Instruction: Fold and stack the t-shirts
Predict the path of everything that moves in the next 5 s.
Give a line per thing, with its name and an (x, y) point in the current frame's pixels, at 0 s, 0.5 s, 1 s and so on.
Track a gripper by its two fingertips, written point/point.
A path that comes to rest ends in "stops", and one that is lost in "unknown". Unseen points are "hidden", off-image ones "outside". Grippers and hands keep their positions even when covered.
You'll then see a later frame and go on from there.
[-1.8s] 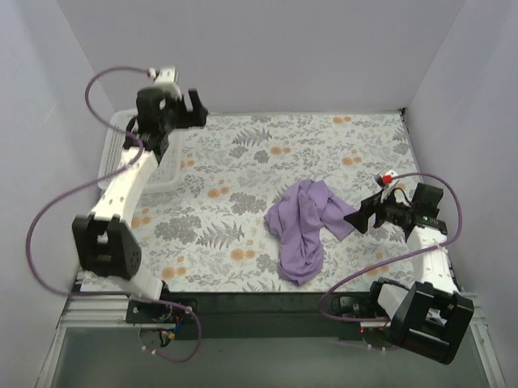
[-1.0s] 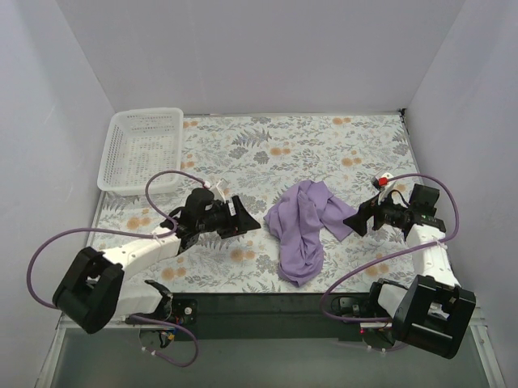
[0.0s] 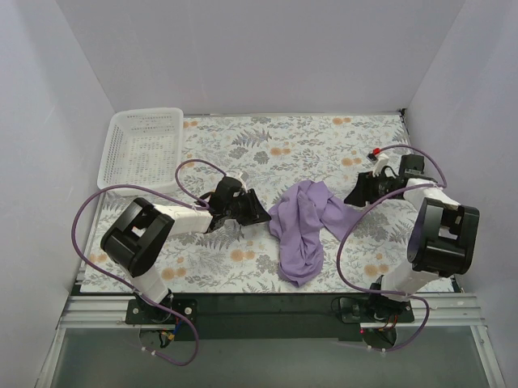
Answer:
purple t-shirt: (306, 226) (306, 226) (297, 186) (285, 157) (267, 176) (279, 172) (280, 192) (294, 226) (301, 244) stops
robot's left gripper: (266, 219)/(271, 217) (269, 214)/(270, 213) (251, 185)/(253, 185) (199, 122)/(201, 123) (207, 125)/(209, 125) (220, 127)/(222, 127) (244, 155)/(246, 155) (255, 262)/(265, 266) (229, 209)/(243, 207) (245, 213)/(255, 211) (248, 213)/(251, 213)
robot's right gripper: (344, 201)/(355, 198) (344, 208)/(344, 208) (358, 188)/(358, 188) (408, 117)/(408, 117) (399, 128)/(399, 128) (393, 133)/(393, 133) (390, 156)/(390, 156) (374, 221)/(387, 208) (346, 221)/(360, 207) (344, 217)/(359, 205) (344, 217)/(359, 205)

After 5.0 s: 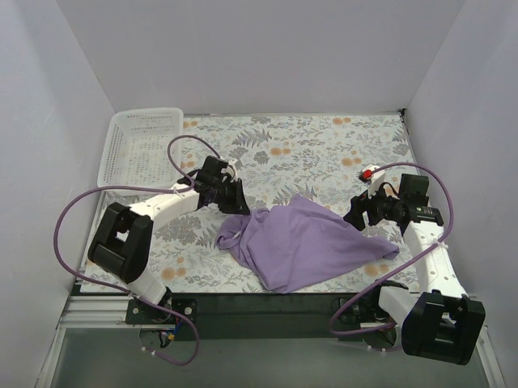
purple t-shirt: (301, 244) (301, 244) (301, 244) (301, 242) (301, 241) (300, 239) (297, 207) (289, 159) (278, 173) (271, 208) (271, 210)
robot's left gripper: (248, 213)/(250, 213) (234, 210)/(246, 209) (239, 218)/(250, 217) (252, 211)/(254, 211) (253, 197)/(255, 197) (250, 199)/(251, 199) (243, 186)/(245, 186) (214, 68)/(216, 68) (220, 203)/(221, 203) (218, 232)/(229, 227) (204, 229)/(219, 220)
robot's right gripper: (344, 217)/(359, 205) (344, 218)/(359, 205) (343, 220)/(358, 208) (343, 222)/(358, 209) (349, 225)/(362, 217) (341, 216)/(348, 211) (349, 188)/(349, 188) (387, 94)/(387, 94) (382, 218)/(382, 218) (370, 233)/(385, 217) (347, 218)/(361, 206)

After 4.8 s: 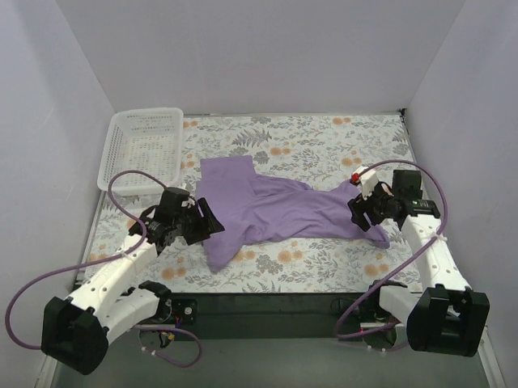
purple t-shirt: (271, 210) (271, 210) (271, 210) (271, 210) (271, 210) (276, 212) (279, 214) stops
robot's left gripper: (209, 235)/(224, 228) (196, 215)/(213, 205) (198, 187)/(210, 183) (194, 192)/(206, 189) (202, 186)/(204, 185) (201, 176)/(203, 175) (204, 204)/(206, 203) (202, 207)/(204, 207) (202, 203)/(204, 203) (209, 212)/(211, 212) (207, 213)/(212, 212)
robot's right gripper: (352, 220)/(367, 206) (344, 214)/(358, 203) (343, 211)/(356, 201) (343, 212)/(355, 201) (343, 212)/(355, 201) (346, 209)/(357, 201) (348, 200)/(359, 196) (346, 194)/(356, 191) (352, 191)/(352, 191) (349, 205)/(356, 201) (352, 204)/(352, 204)

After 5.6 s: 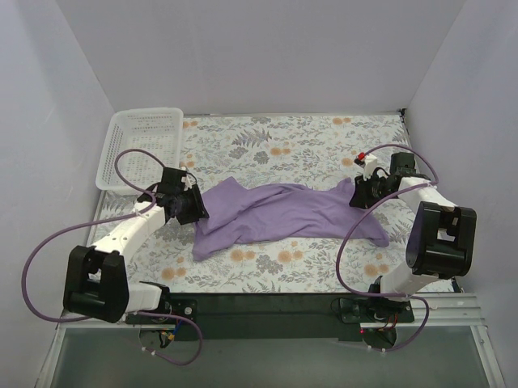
robot's left gripper: (198, 219)/(208, 215) (196, 220)/(207, 217) (195, 222)/(207, 218) (201, 220)/(207, 218) (199, 220)/(205, 218) (199, 220)/(203, 219) (198, 211)/(200, 211) (188, 188)/(190, 188) (186, 192)/(188, 191) (185, 196)/(187, 195) (185, 196)/(187, 195)

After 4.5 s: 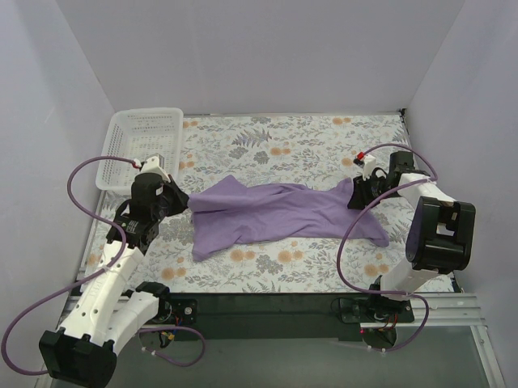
robot's left gripper: (185, 196)/(187, 195) (185, 196)/(187, 195) (185, 196)/(187, 195) (185, 197)/(187, 196) (185, 197)/(187, 197) (185, 197)/(187, 197) (186, 198)/(187, 197) (186, 198)/(187, 197) (186, 198)/(188, 198) (186, 198)/(188, 198) (179, 179)/(180, 178)
robot's right gripper: (348, 206)/(352, 204) (350, 208)/(354, 206) (355, 211)/(355, 211) (363, 242)/(368, 235) (347, 222)/(351, 215) (345, 227)/(348, 222) (349, 235)/(352, 228) (346, 230)/(350, 221) (339, 231)/(342, 223) (341, 224)/(341, 224) (371, 185)/(371, 185)

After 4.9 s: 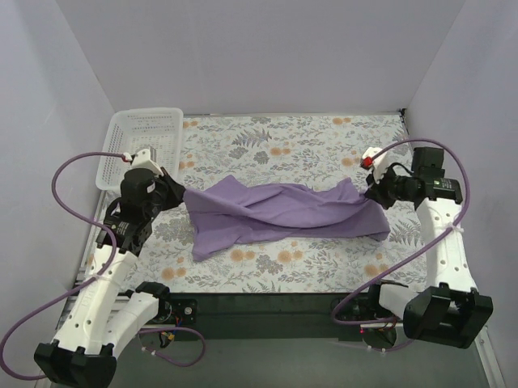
purple t-shirt: (280, 213) (290, 163) (286, 166) (285, 189) (308, 115) (285, 141) (288, 196) (288, 208) (286, 214) stops
robot's left gripper: (181, 186)/(183, 186) (136, 112)/(138, 112) (36, 47)/(38, 46) (126, 58)/(129, 57) (178, 7)/(180, 5) (167, 135)/(169, 136) (209, 222)/(210, 222) (213, 246)/(214, 246) (206, 237)/(216, 236) (206, 201)/(220, 201) (204, 189)/(224, 188)
robot's right gripper: (365, 194)/(365, 194) (426, 116)/(426, 116) outside (436, 86)/(436, 86) (444, 31)/(444, 31) (395, 159)/(395, 159) (370, 214)/(370, 214) (370, 235)/(370, 235) (363, 238)/(375, 216) (350, 227)/(365, 208) (349, 209)/(367, 195)

